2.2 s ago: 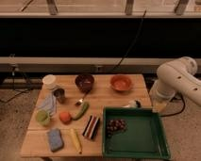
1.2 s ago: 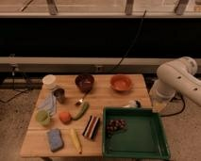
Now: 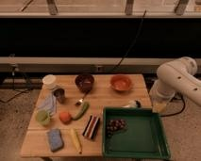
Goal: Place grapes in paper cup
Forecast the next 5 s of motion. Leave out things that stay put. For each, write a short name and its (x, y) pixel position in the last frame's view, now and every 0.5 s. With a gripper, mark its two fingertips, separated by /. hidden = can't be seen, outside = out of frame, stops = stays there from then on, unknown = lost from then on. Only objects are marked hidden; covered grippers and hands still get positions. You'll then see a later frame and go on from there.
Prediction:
bunch of dark red grapes: (115, 127) (115, 127) (115, 127) (115, 127) (115, 127) (115, 127) (115, 127) (117, 124) (117, 113) (117, 107) (117, 105)
robot's right gripper: (154, 114)/(149, 96) (147, 121)/(142, 103) (136, 130)/(130, 113) (130, 133)/(125, 117) (124, 135)/(118, 118) (118, 132)/(115, 119) (116, 126)/(116, 124) (119, 122)/(118, 121) (120, 112)/(120, 111) (120, 104)/(119, 103) (120, 104)/(119, 102)

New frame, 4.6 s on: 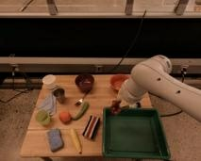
bunch of dark red grapes: (117, 107) (117, 105) (96, 96) (77, 87) (65, 79) (64, 77) (68, 73) (58, 73) (53, 71) (49, 71) (48, 72)
robot's right gripper: (120, 104)/(119, 103) (119, 103)/(119, 101) (99, 91)/(99, 90) (77, 84)/(77, 82) (66, 74)/(65, 73) (65, 73)/(64, 72) (70, 69)/(70, 68) (59, 70)/(58, 69) (53, 68)/(52, 67) (49, 67)/(48, 66) (52, 73)/(45, 63)

